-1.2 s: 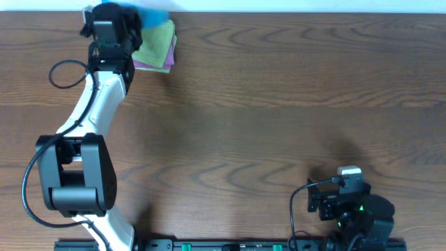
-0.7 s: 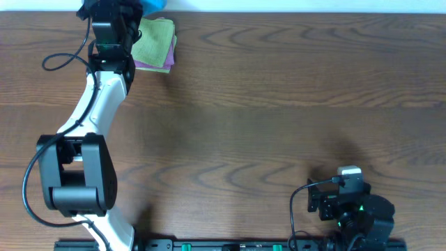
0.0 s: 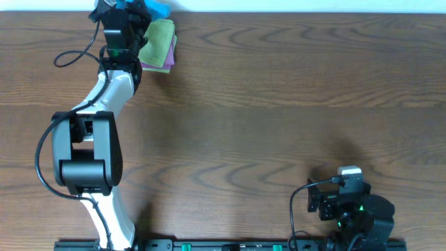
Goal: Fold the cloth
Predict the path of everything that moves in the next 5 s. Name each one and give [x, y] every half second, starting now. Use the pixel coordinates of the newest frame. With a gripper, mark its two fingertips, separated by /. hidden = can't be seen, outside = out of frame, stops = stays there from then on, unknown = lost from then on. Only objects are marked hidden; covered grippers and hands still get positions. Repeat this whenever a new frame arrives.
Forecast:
blue cloth: [141, 8] [145, 16] [149, 27] [151, 38] [150, 41] stops
robot's left gripper: [139, 3]/[139, 2] [145, 12]/[145, 12] [139, 30]/[139, 28] [134, 46]/[141, 19] [139, 73]/[141, 44] [114, 43]/[120, 11] [153, 28]/[164, 5] [141, 19]/outside [106, 36]/[127, 7] [63, 124]/[110, 113] [95, 163]/[134, 157]

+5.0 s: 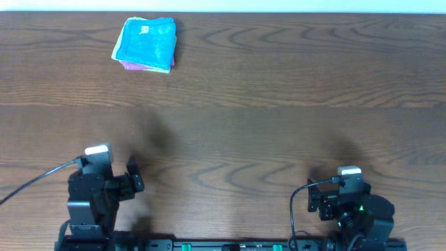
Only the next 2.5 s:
robot's left gripper: [95, 163]/[134, 157] [112, 176]/[147, 173] [114, 184]/[149, 181] stops

